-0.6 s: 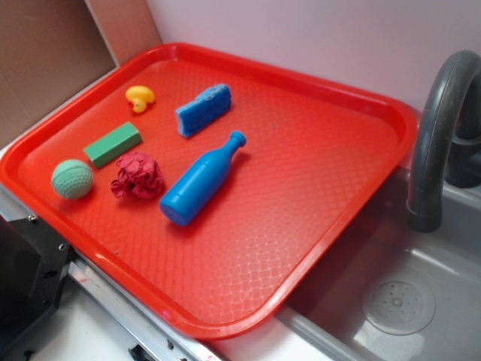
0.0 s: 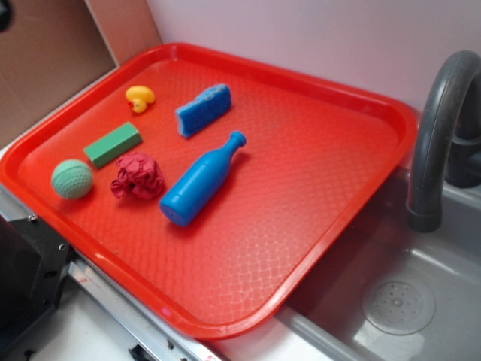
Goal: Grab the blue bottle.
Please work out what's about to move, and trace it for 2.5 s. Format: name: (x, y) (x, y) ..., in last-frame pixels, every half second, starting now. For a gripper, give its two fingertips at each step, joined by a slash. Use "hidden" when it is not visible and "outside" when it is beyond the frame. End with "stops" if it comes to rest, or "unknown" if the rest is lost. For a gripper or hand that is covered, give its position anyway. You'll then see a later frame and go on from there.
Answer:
black robot gripper: outside (69, 83)/(132, 97) (126, 120)/(185, 135) (163, 149)/(214, 167) (184, 166)/(229, 187) (183, 167)/(224, 187)

